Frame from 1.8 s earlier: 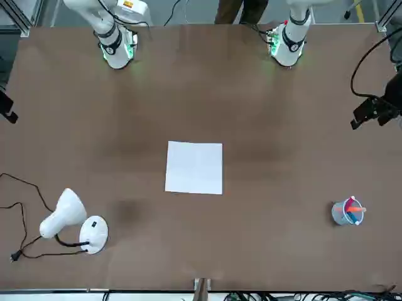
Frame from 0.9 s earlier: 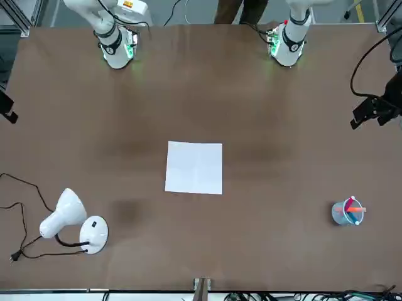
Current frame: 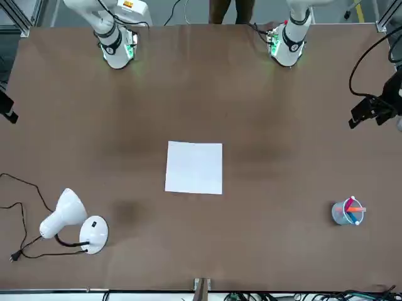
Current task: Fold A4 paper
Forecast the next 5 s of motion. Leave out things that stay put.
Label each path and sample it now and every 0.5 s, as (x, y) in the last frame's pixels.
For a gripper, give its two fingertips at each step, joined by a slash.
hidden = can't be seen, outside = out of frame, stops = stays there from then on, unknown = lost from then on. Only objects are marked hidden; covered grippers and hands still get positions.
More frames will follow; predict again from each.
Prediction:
left gripper: (17, 117)/(14, 122) (17, 117)/(14, 122) (19, 118)/(16, 123) (29, 122)/(26, 127) (39, 127)/(36, 132) (34, 125)/(32, 130) (18, 122)/(16, 128) (21, 125)/(18, 131) (37, 128)/(35, 133) (59, 124)/(58, 129) (85, 120)/(84, 125)
right gripper: (350, 122)/(352, 128) (350, 122)/(352, 128) (350, 122)/(352, 128) (346, 123)/(348, 129) (323, 129)/(326, 134) (301, 133)/(305, 138) (277, 138)/(281, 142) (251, 148)/(255, 151) (232, 160)/(236, 163) (220, 174)/(225, 177) (215, 185)/(219, 187)

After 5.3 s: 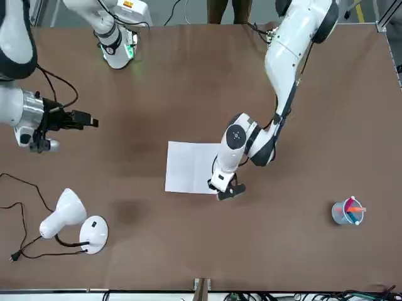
left gripper: (98, 121)/(97, 126) (114, 122)/(113, 127) (131, 138)/(130, 143) (144, 148)/(143, 153) (154, 158)/(153, 162) (158, 159)/(158, 163) (163, 159)/(163, 163) (167, 159)/(166, 163) stops

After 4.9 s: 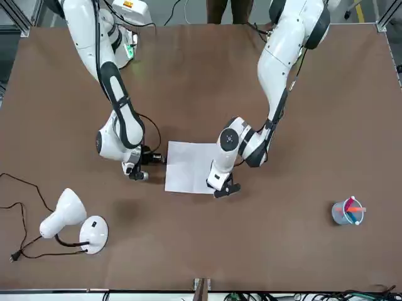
white paper sheet: (194, 167) (194, 167) (195, 167) (195, 167) (196, 167) (198, 166) (203, 167) (207, 167) stops
left gripper: (166, 159)/(166, 164) (169, 159)/(168, 164) (170, 159)/(169, 164) (170, 162)/(169, 166) (173, 161)/(173, 165) (178, 157)/(177, 161) (186, 155)/(186, 159) (194, 156)/(193, 159) (197, 156)/(197, 160) (200, 153)/(199, 156) (200, 151)/(200, 155)
right gripper: (211, 186)/(215, 189) (211, 186)/(215, 189) (211, 186)/(215, 189) (211, 186)/(215, 189) (211, 186)/(215, 189) (211, 186)/(215, 189) (211, 186)/(215, 189) (211, 186)/(215, 189) (211, 186)/(215, 189) (213, 187)/(217, 190) (222, 191)/(226, 193)

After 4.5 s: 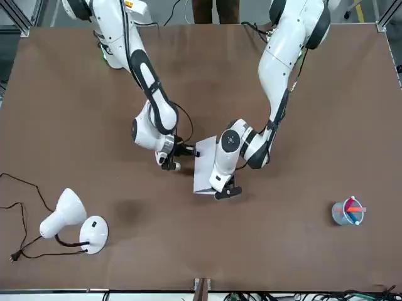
left gripper: (200, 153)/(199, 156) (200, 151)/(200, 155) (201, 150)/(200, 154) (202, 149)/(201, 153) (203, 153)/(202, 156) (203, 157)/(202, 161) (201, 163)/(200, 167) (201, 171)/(200, 174) (199, 176)/(198, 180) (198, 182)/(198, 185) (198, 187)/(197, 190)
right gripper: (213, 187)/(217, 190) (222, 191)/(226, 193) (231, 194)/(234, 196) (231, 201)/(235, 204) (240, 213)/(244, 216) (252, 223)/(256, 227) (265, 228)/(269, 233) (304, 226)/(307, 232) (341, 183)/(344, 188) (340, 159)/(343, 164) (340, 135)/(342, 140)

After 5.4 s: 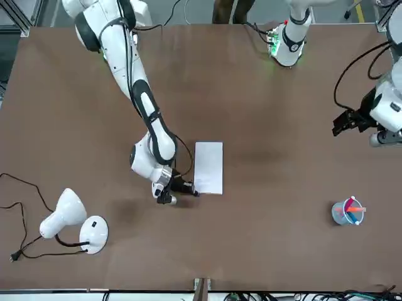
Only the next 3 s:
left gripper: (199, 193)/(198, 196) (199, 186)/(198, 190) (187, 161)/(186, 166) (142, 140)/(141, 145) (92, 124)/(92, 129) (50, 117)/(49, 122) (39, 115)/(37, 121)
right gripper: (332, 130)/(335, 135) (338, 129)/(341, 134) (344, 124)/(347, 129) (349, 117)/(352, 122) (354, 109)/(357, 115) (357, 105)/(360, 110) (357, 104)/(361, 110)

